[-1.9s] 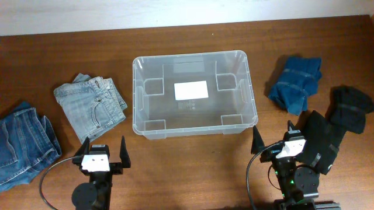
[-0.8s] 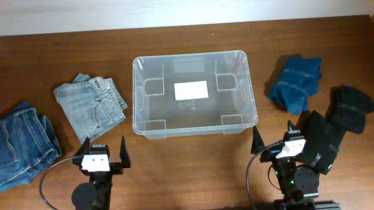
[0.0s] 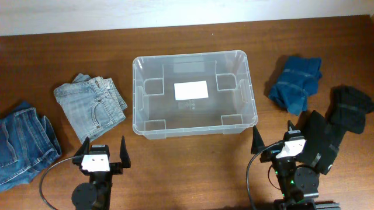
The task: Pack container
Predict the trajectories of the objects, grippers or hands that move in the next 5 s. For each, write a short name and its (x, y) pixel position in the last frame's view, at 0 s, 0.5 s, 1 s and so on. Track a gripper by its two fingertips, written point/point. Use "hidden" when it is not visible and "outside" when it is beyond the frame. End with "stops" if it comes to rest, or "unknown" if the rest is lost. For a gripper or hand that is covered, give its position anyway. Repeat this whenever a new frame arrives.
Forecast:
robot's right gripper: (256, 127)/(285, 123) (256, 127)/(285, 123) (256, 127)/(285, 123) (256, 127)/(285, 123) (256, 126)/(284, 124) (269, 122)/(296, 124) (283, 80)/(313, 92) (325, 63)/(353, 82) (325, 72)/(345, 85) (302, 83)/(317, 92) (299, 85)/(306, 90)

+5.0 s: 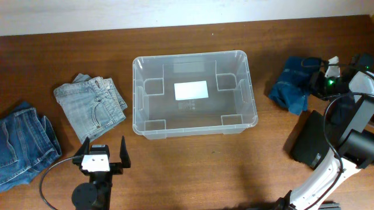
taped blue garment bundle: (296, 84) (296, 84) (306, 62) (240, 70) (174, 79) (168, 88) (162, 98) (164, 101) stops
robot's right gripper: (299, 85)/(306, 90) (302, 86)/(302, 86) (312, 65)/(313, 66) (245, 65)/(246, 65) (183, 79)/(184, 79) (171, 91)/(172, 91) (165, 99)/(166, 99) (166, 104)/(167, 104) (156, 106)/(179, 102) (177, 90)/(202, 86) (269, 78)/(299, 88)

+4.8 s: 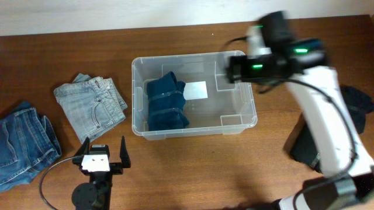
large taped black garment bundle: (318, 142) (318, 142) (318, 142) (318, 142) (318, 142) (317, 141) (313, 136) (307, 128) (301, 120) stops
robot's right gripper: (229, 76)/(258, 78) (328, 95)/(354, 118) (349, 148)/(350, 149) (337, 166)/(337, 166) (339, 168)/(339, 168) (328, 166)/(328, 166) (320, 153)/(320, 153) (303, 142)/(304, 143) (316, 133)/(325, 150) (315, 123)/(323, 141) (308, 126)/(313, 140)

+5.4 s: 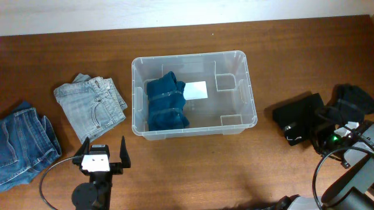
large taped black garment bundle: (300, 118) (300, 118) (301, 118) (300, 117) (292, 107) (260, 73) (211, 85) (197, 100) (200, 101) stops
robot's right gripper: (306, 126)/(309, 135) (307, 129)/(307, 130) (305, 123)/(309, 136) (308, 128)/(308, 128) (316, 107)/(317, 107) (280, 68)/(280, 68) (212, 83)/(213, 83) (201, 98)/(201, 98) (194, 101)/(214, 97) (202, 87)/(224, 81) (228, 89)/(228, 89)

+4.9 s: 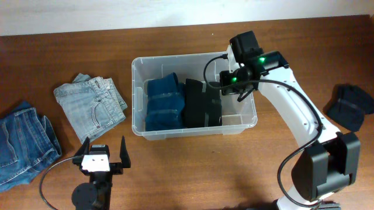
robot's right gripper: (227, 88)/(227, 88) (222, 99)/(222, 99) (216, 100)/(216, 100) (216, 102)/(216, 102) (222, 92)/(223, 92) (222, 93)/(222, 93) (214, 94)/(214, 94) (218, 77)/(221, 76) (323, 67)/(328, 68) outside (357, 104)/(370, 121)

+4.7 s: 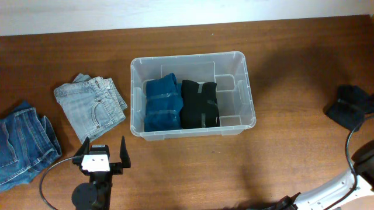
small taped black garment bundle: (351, 107) (351, 107) (351, 107) (336, 83) (322, 59) (244, 59) (221, 76) (225, 88) (224, 90) (224, 93) (223, 94)
robot's right gripper: (366, 101)/outside (355, 104)/(368, 122) (348, 112)/(358, 125) (345, 115)/(345, 115) (335, 68)/(335, 68) (239, 66)/(239, 66) (223, 81)/(224, 81) (226, 93)/(233, 93) (223, 86)/(239, 81) (228, 84)/(229, 84) (227, 102)/(228, 102)

